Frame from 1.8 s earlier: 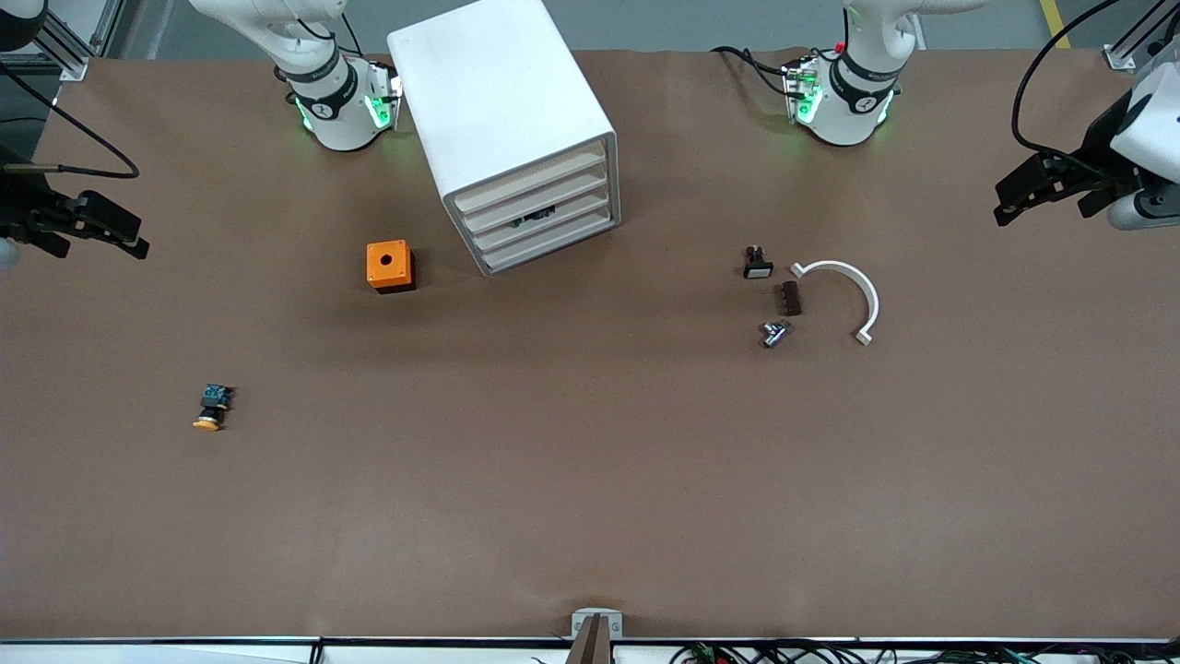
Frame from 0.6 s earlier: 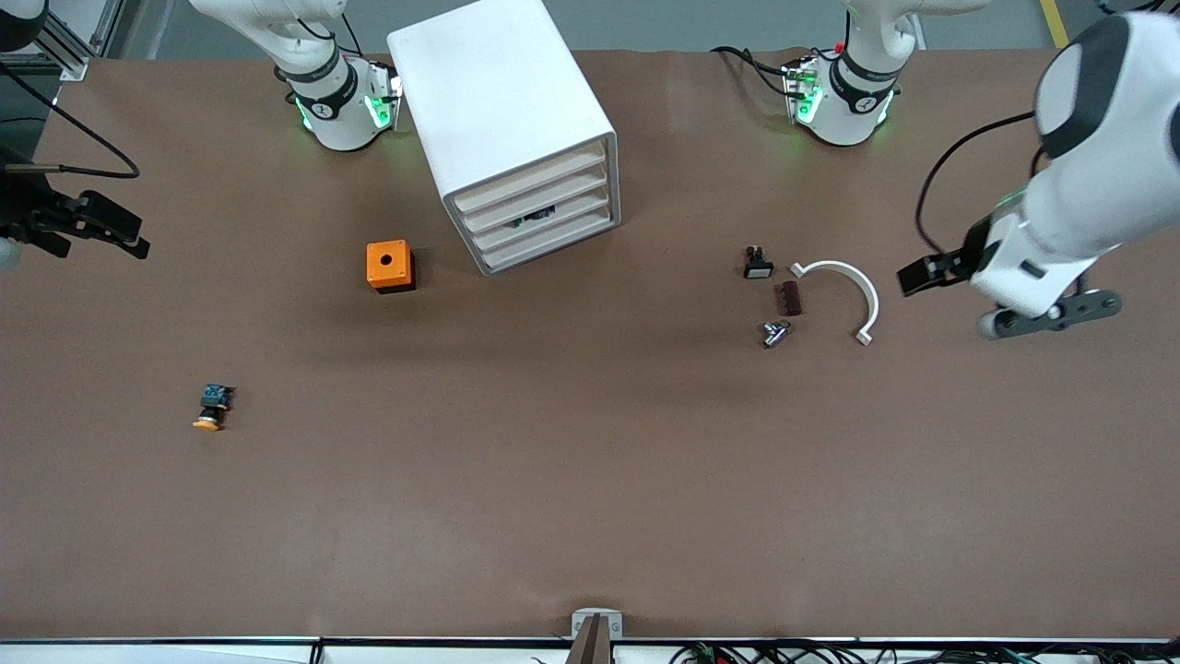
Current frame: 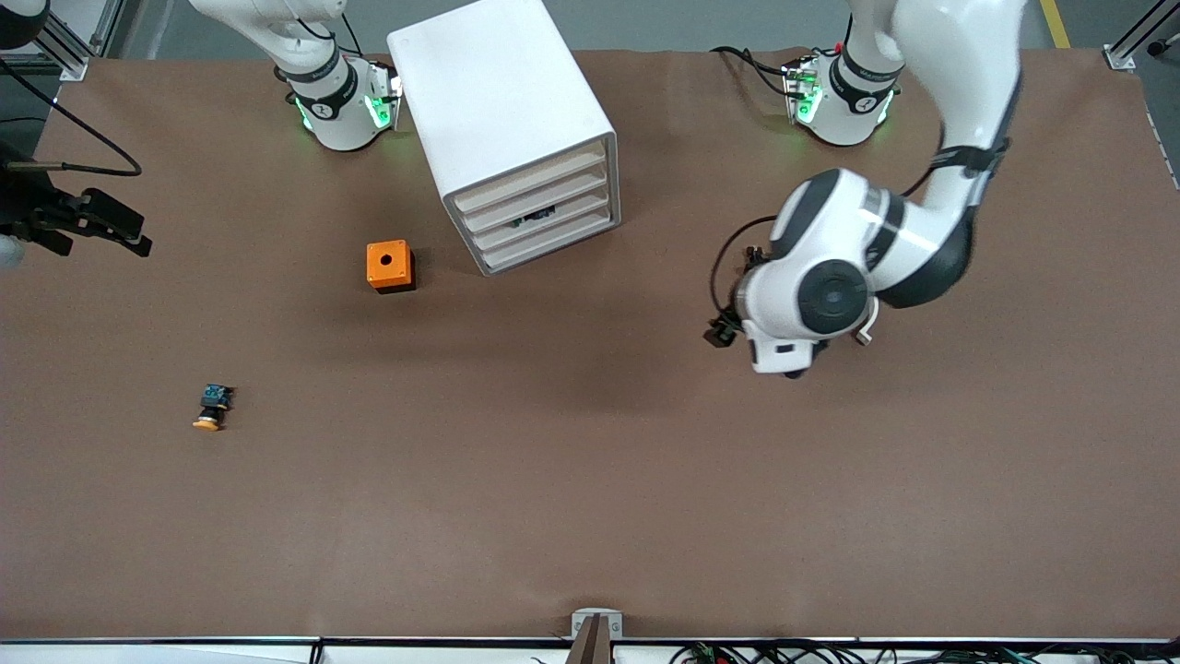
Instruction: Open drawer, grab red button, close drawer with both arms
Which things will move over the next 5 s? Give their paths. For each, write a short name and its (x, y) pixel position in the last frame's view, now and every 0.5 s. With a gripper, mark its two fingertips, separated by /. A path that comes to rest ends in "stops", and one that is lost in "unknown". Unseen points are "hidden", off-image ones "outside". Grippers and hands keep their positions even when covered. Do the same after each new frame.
white drawer: (522, 177) (522, 177) (522, 177) (522, 177) (525, 183) (535, 202) (553, 236) stops
red push button: hidden hidden hidden hidden hidden (534, 215) (555, 253) stops
robot's left gripper: (717, 320)/(751, 275) (630, 275)/(637, 224) (590, 242)/(583, 206) (568, 221)/(560, 194) (559, 201)/(555, 189) (577, 235)/(575, 230) (600, 279)/(596, 263) (645, 330)/(636, 286) (674, 377)/(684, 322) (703, 386)/(737, 341) (673, 389)/(718, 359)
robot's right gripper: (74, 250)/(148, 250) (133, 300)/(197, 300) (125, 314)/(185, 319) (177, 299)/(230, 323) (260, 280)/(306, 319) (330, 240)/(373, 284) (429, 230)/(463, 276) (514, 223)/(539, 268) (552, 212)/(574, 257) (551, 224)/(574, 267) (553, 240)/(565, 264)

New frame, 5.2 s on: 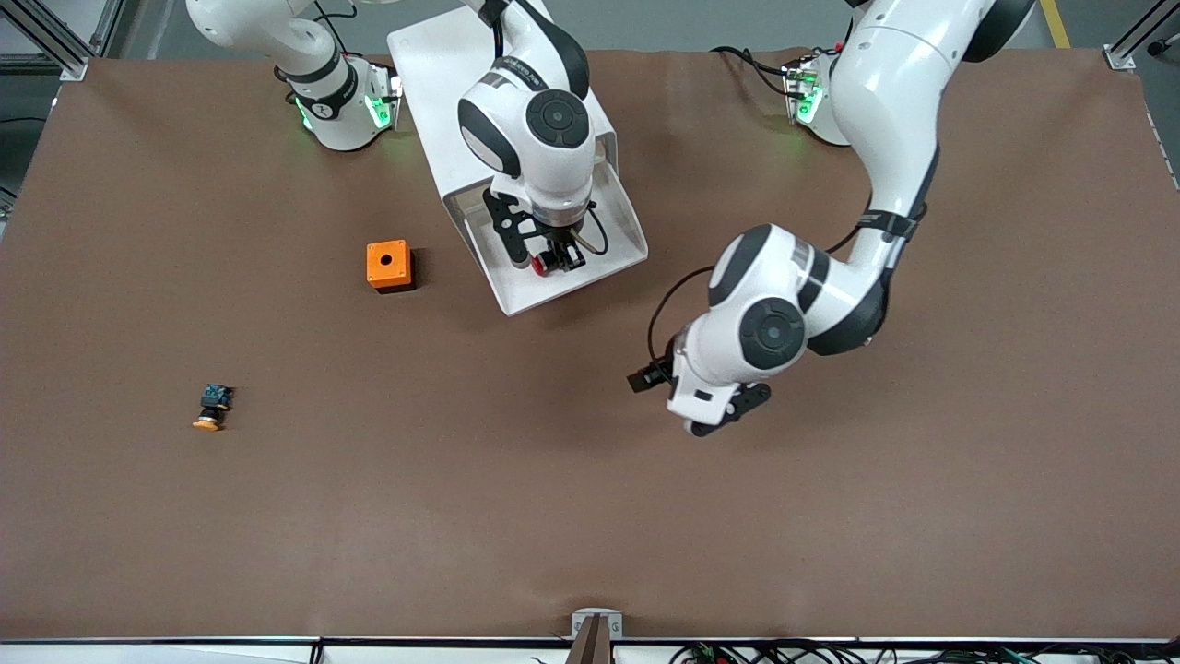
white drawer: (553, 236) (553, 235) (538, 207) (529, 190) (522, 177) stops
red push button: (555, 258) (484, 277) (321, 345) (300, 372) (282, 394) stops
robot's left gripper: (644, 376)/(690, 350) (603, 332)/(646, 305) (552, 271)/(594, 243) (533, 227)/(571, 198) (559, 261)/(596, 228) (683, 352)/(722, 313) (833, 353)/(881, 314) (959, 290)/(1025, 264) (1007, 212)/(1086, 200) (998, 201)/(1078, 190) (995, 201)/(1074, 190)
robot's right gripper: (554, 243)/(564, 263) (484, 256)/(499, 276) (312, 332)/(334, 343) (265, 376)/(287, 381) (276, 385)/(296, 390) (268, 389)/(289, 393) (242, 389)/(289, 396) (173, 343)/(230, 350) (135, 286)/(200, 290) (100, 266)/(172, 269) (96, 274)/(167, 278)

